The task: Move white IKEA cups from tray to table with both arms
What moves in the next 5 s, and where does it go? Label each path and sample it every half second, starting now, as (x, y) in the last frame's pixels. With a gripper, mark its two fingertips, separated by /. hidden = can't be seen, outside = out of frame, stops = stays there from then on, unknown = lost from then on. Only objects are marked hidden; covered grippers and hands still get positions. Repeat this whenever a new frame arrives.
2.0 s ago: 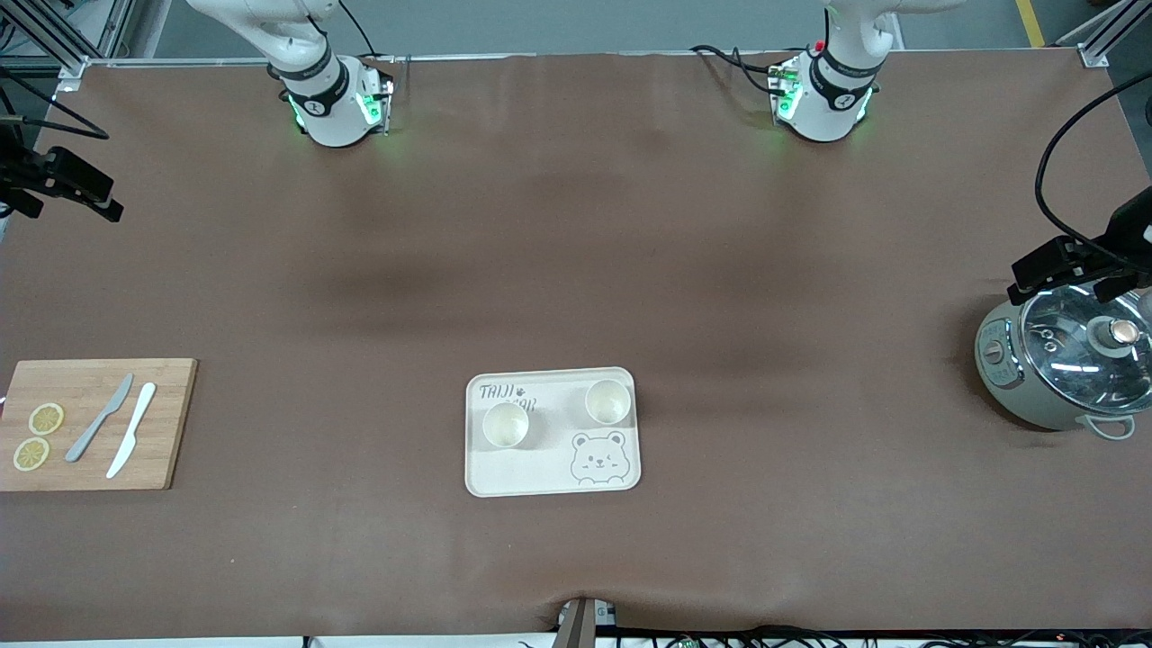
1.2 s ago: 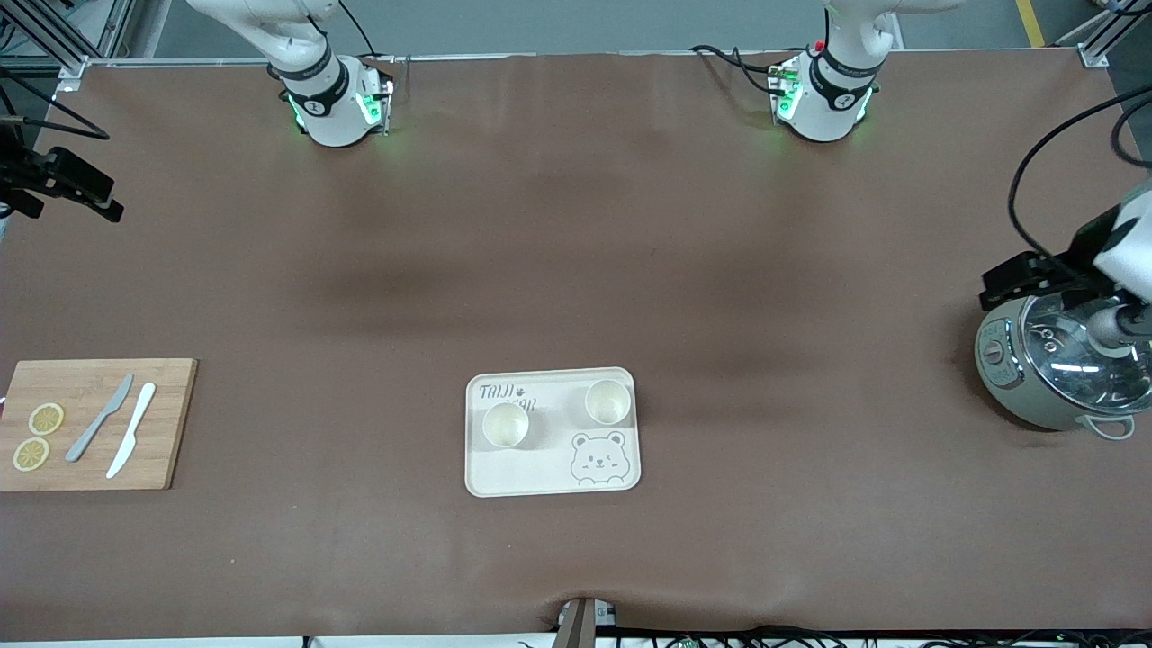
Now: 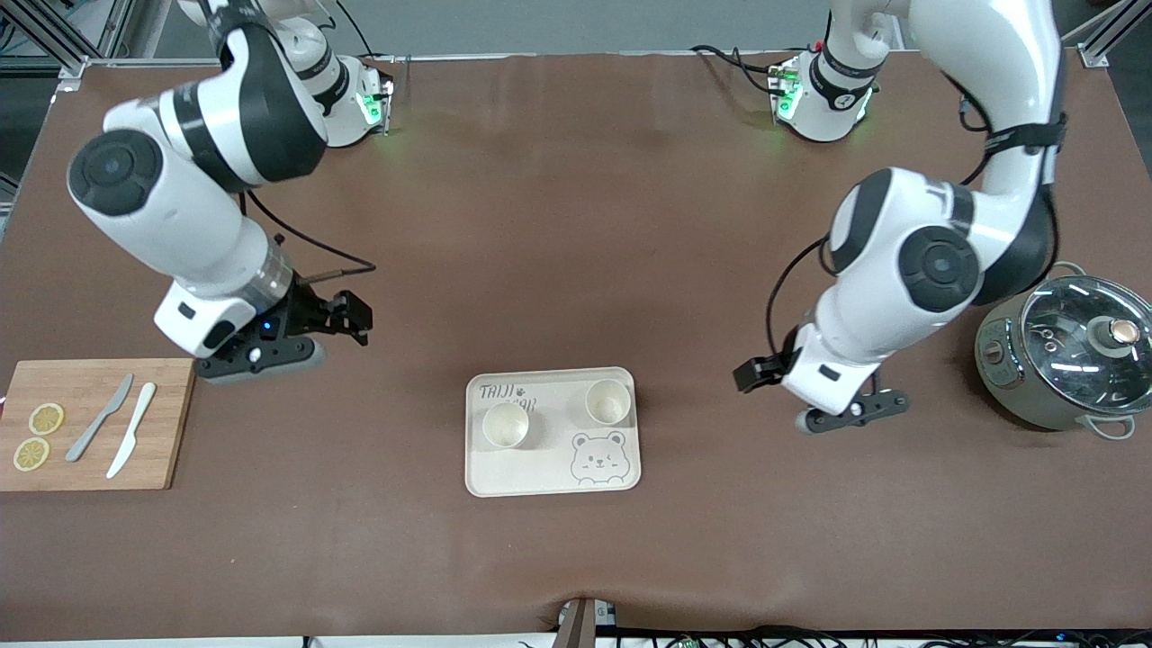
white cup: (506, 425) (506, 425) (506, 425) (506, 425) (506, 425) (506, 425) (506, 425) (506, 425) (508, 421) (507, 416) (483, 402)
white cup: (607, 401) (607, 401) (607, 401) (607, 401) (607, 401) (607, 412) (612, 424) (651, 437) (707, 449) (763, 461) (814, 466)
robot's left gripper: (746, 386)/(803, 373) (667, 400)/(720, 384) (615, 399)/(665, 384) (602, 400)/(650, 387) (601, 413)/(642, 399) (617, 412)/(624, 410) (625, 421)/(626, 421) (662, 430)/(663, 429) (720, 444)/(721, 443) (780, 453)/(781, 452) (834, 460)/(836, 459)
robot's right gripper: (298, 352)/(363, 339) (371, 403)/(429, 393) (397, 428)/(452, 419) (418, 437)/(471, 428) (436, 437)/(486, 428) (456, 433)/(505, 423) (463, 434)/(511, 424) (481, 432)/(510, 426) (497, 429)/(499, 429) (498, 431)/(500, 430) (481, 411)/(483, 410)

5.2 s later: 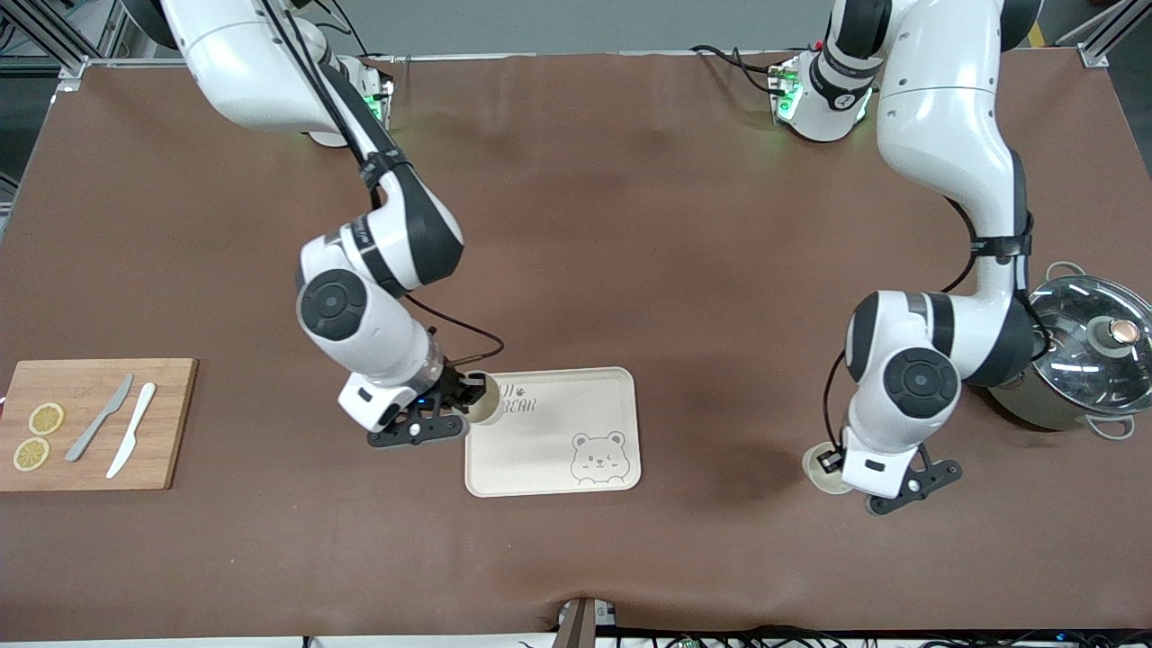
white cup: (475, 398) (393, 411) (322, 422) (281, 429) (272, 443) (279, 452) stops
white cup: (830, 468) (875, 480) stops
robot's left gripper: (848, 461)/(850, 460) (897, 478)/(899, 477) (901, 484)/(902, 483) (887, 487)/(909, 477) (878, 492)/(925, 472) (899, 496)/(949, 474) (907, 461)/(964, 442) (927, 400)/(994, 394) (962, 350)/(1034, 345) (1000, 318)/(1078, 312) (1015, 289)/(1093, 284)
robot's right gripper: (462, 408)/(464, 407) (374, 424)/(376, 423) (304, 437)/(306, 436) (261, 444)/(263, 443) (260, 460)/(262, 458) (270, 468)/(271, 467) (274, 472)/(276, 471) (263, 480)/(286, 463) (236, 489)/(280, 455) (205, 460)/(255, 427) (118, 338)/(186, 315)

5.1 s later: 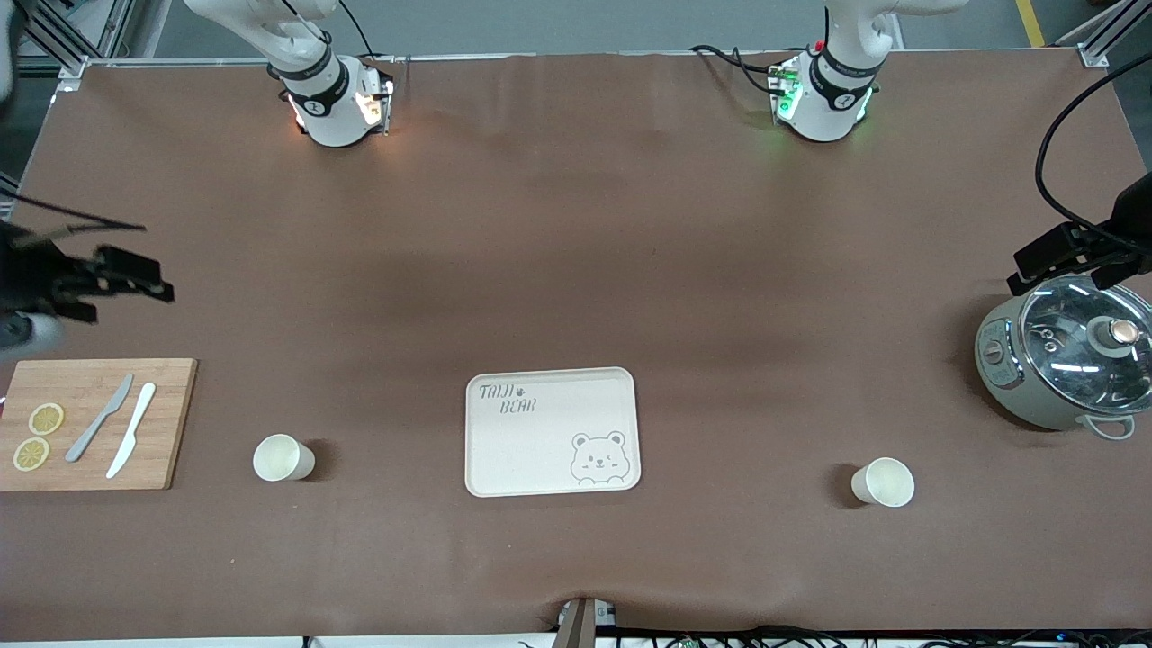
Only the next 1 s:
robot's right gripper: (100, 313)/(171, 294) (88, 250)/(155, 247) (89, 240)/(155, 237)

